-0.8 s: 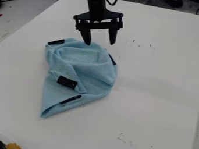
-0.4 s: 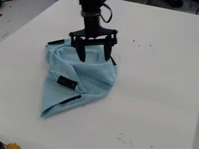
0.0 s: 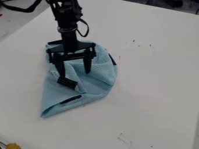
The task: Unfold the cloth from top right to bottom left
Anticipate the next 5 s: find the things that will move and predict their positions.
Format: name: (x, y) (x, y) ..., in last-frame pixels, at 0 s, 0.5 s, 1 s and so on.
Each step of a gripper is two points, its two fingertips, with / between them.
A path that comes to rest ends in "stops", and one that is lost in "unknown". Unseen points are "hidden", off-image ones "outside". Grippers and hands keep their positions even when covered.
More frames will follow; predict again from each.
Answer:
light blue cloth with black tape strips: (78, 76) (78, 76) (78, 76) (78, 76) (79, 75) (79, 75) (79, 74) (74, 73) (65, 74) (58, 74) (54, 74)
black robot gripper: (63, 77)/(88, 73) (54, 81)/(78, 77) (52, 83)/(75, 79) (53, 83)/(76, 78) (58, 80)/(70, 78) (60, 77)/(67, 76) (55, 66)/(59, 66) (28, 57)/(33, 57) (7, 70)/(10, 68) outside outside

